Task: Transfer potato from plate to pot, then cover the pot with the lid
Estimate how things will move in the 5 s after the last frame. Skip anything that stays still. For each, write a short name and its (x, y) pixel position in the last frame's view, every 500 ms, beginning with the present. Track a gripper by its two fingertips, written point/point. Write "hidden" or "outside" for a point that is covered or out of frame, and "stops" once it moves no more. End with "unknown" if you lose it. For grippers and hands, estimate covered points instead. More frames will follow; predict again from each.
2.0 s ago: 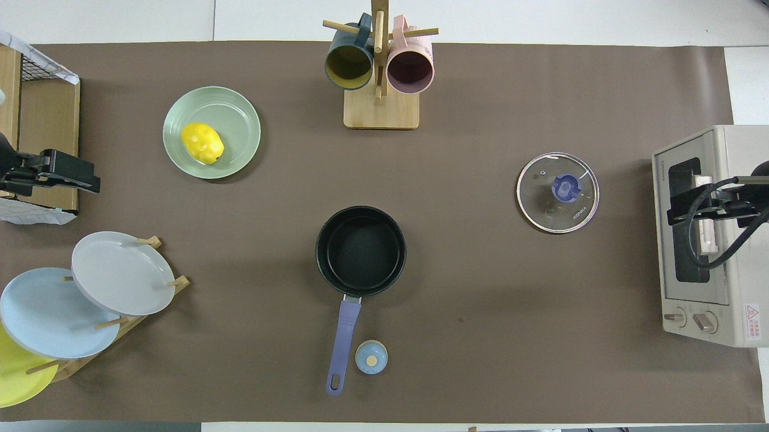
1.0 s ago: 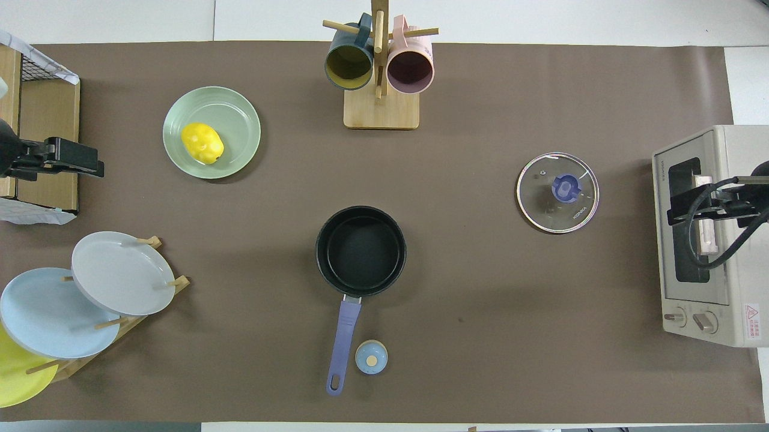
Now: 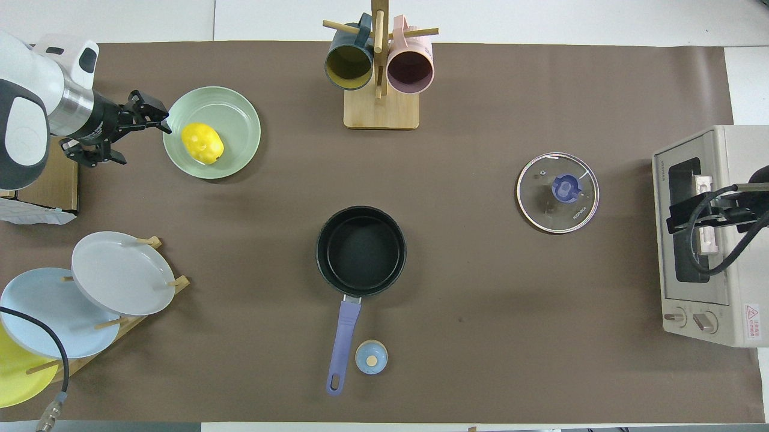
yellow potato: (202, 143) (202, 143) (202, 143) (202, 143) (202, 143) (201, 143) (199, 139) (269, 170) (354, 229) (363, 259) (365, 269)
robot's left gripper: (164, 127)/(122, 156) (198, 118)/(164, 148) (201, 117)/(167, 144) (213, 120)/(180, 147) (214, 123)/(181, 150) (210, 128)/(187, 146) (203, 119)/(178, 139) (282, 149)/(253, 174) (371, 213)/(344, 235) (373, 240)/(348, 260) (375, 251)/(351, 270)
robot's right gripper: (737, 225)/(672, 226) (692, 191)/(632, 202) (625, 164)/(577, 176) (585, 154)/(546, 173) (575, 163)/(539, 182) (576, 173)/(539, 189) (578, 179)/(543, 195) (574, 182)/(547, 194) (574, 182)/(548, 193) (589, 177)/(561, 190) (576, 185)/(546, 200)

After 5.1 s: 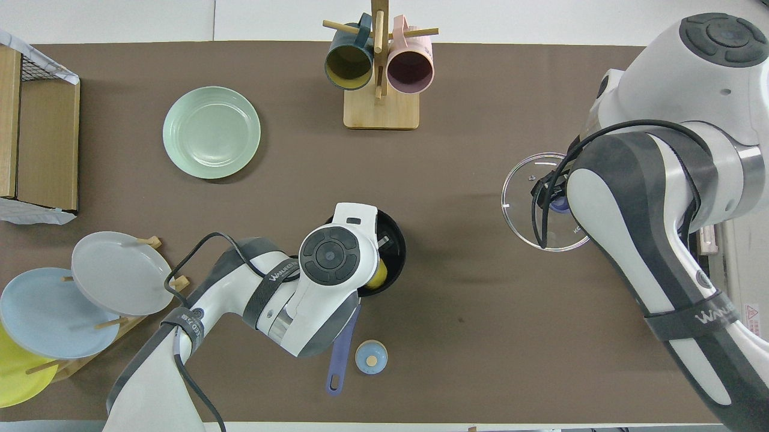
glass lid with blue knob: (550, 202) (543, 204) (541, 202) (489, 210) (396, 242) (348, 265) (352, 261) (362, 252) stops
robot's left gripper: (375, 251)/(351, 270) (379, 246)/(346, 273) (371, 240)/(335, 268) (294, 194)/(248, 227) (165, 170)/(108, 195) (123, 190)/(63, 201) (109, 201)/(45, 209) (98, 199)/(32, 201) stops
robot's right gripper: (572, 187)/(541, 201) (563, 189)/(531, 204) (563, 187)/(531, 201) (512, 198)/(477, 210) (411, 234)/(374, 240) (363, 260)/(328, 264) (366, 255)/(332, 259) (375, 245)/(342, 248) stops

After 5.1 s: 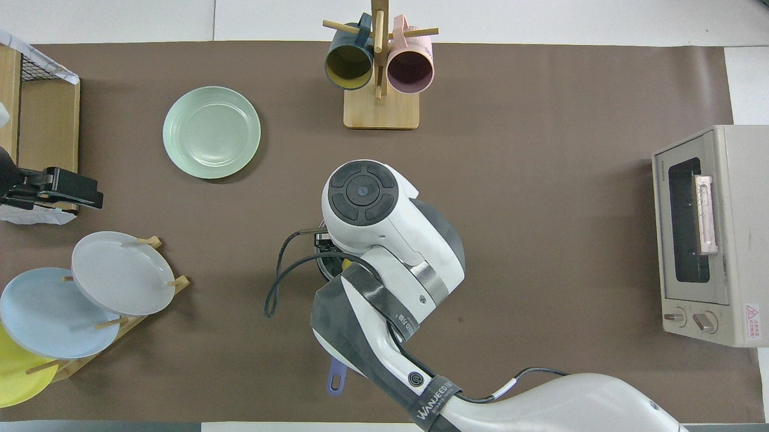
robot's right gripper: (375, 243)/(342, 245) (377, 246)/(344, 247) (377, 247)/(344, 248) (377, 247)/(344, 248) (389, 242)/(341, 243) (445, 209)/(393, 208) (552, 194)/(492, 197) (668, 191)/(606, 203) (683, 204)/(619, 215) (698, 204)/(633, 214) (712, 203)/(646, 212)

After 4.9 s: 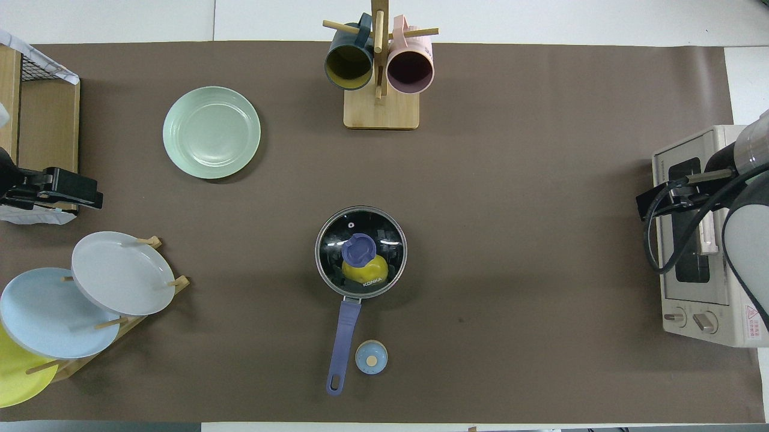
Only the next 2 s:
robot's right gripper: (709, 203)/(644, 213) (726, 201)/(659, 209) (733, 201)/(665, 208) (745, 199)/(676, 205) (737, 198)/(669, 204)

